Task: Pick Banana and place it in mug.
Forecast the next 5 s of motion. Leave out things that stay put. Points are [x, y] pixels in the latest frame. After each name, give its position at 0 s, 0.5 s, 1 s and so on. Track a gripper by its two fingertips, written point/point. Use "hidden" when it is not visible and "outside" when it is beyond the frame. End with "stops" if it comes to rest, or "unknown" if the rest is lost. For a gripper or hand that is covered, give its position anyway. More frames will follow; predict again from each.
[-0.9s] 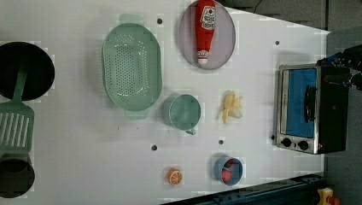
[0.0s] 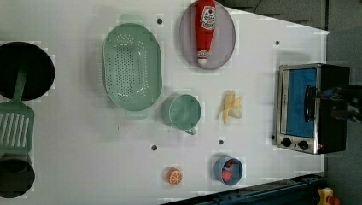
peeled yellow toy banana: [231, 106] [231, 106] [231, 106] [231, 106] [232, 105] [253, 98] [308, 90] [305, 95] [260, 101] [216, 108] [197, 109]
black robot gripper: [315, 95]/[330, 113] [275, 98]/[288, 107] [242, 103]/[253, 104] [231, 111]/[239, 112] [227, 113]/[234, 114] [247, 107]/[255, 108] [299, 102]/[306, 104] [295, 106]/[302, 110] [250, 111]/[257, 114] [205, 115]/[212, 118] [204, 111]/[215, 117]

